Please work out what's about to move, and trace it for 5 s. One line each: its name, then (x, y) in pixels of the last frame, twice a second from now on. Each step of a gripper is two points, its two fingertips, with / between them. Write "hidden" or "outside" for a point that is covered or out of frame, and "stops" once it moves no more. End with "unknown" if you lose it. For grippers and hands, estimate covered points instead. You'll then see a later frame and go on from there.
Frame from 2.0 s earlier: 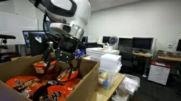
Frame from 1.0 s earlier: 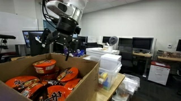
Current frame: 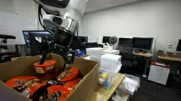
red instant noodle bowl: (34, 95) (34, 95) (34, 95) (34, 95) (34, 95) (34, 94) (33, 94) (33, 94) (33, 88) (35, 74) (41, 58)
red instant noodle bowl: (56, 95) (56, 95) (56, 95) (56, 96) (55, 97) stops
gripper: (42, 66)/(61, 72) (35, 77)/(54, 84) (31, 80)/(49, 88) (31, 82)/(48, 91) (27, 85)/(43, 94) (25, 88)/(41, 97) (25, 90)/(39, 99) (27, 91)/(38, 98) (28, 83)/(40, 90) (28, 66)/(40, 71) (32, 50)/(46, 53)

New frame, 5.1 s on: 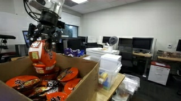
red instant noodle bowl: (42, 53) (51, 42) (57, 39) (63, 35) (67, 36) (66, 38) (61, 40) (55, 43) (50, 46) (45, 49) (40, 51)
gripper: (35, 47)/(49, 49) (43, 38)/(55, 39) (50, 35)/(60, 35) (57, 34)/(64, 33) (62, 36)/(67, 34) (63, 39)/(67, 36) (59, 41)/(60, 38) (55, 44)/(55, 40) (52, 48)/(50, 44) (48, 51)/(45, 47) (45, 52)/(41, 49)

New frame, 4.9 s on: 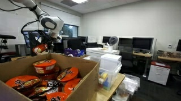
red instant noodle bowl: (41, 50) (37, 53) (38, 53) (40, 53) (39, 54) (38, 57) hidden hidden hidden hidden hidden
gripper: (46, 52)/(42, 48) (43, 54)/(38, 50) (45, 54)/(39, 50) (47, 53)/(41, 49) (45, 55)/(40, 52) (44, 58)/(39, 55) (46, 60)/(39, 56) (52, 58)/(44, 54) (58, 51)/(51, 48) (63, 48)/(56, 46) (63, 47)/(57, 46)

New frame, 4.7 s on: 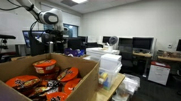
gripper: (64, 48)/(57, 46) (63, 47)/(57, 46) (58, 45)/(54, 45) (57, 45)/(54, 45) (54, 45)/(50, 45) (50, 48)/(44, 47) (49, 50)/(41, 50) (49, 54)/(40, 54) (48, 56)/(42, 56) (46, 55)/(43, 55) (42, 54)/(42, 54)

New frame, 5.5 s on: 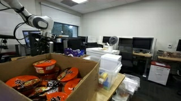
gripper: (40, 54)/(40, 54) (39, 55)/(39, 55) (38, 56)/(38, 56) (38, 56)/(38, 56) (40, 55)/(39, 55) (44, 56)/(44, 56) (47, 56)/(47, 56) (52, 54)/(52, 54) (59, 49)/(56, 49) (64, 43)/(60, 43) (60, 38)/(56, 39)

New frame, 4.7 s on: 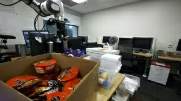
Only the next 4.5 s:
gripper: (65, 41)/(61, 41) (55, 36)/(51, 37) (42, 33)/(39, 35) (37, 32)/(37, 33) stops

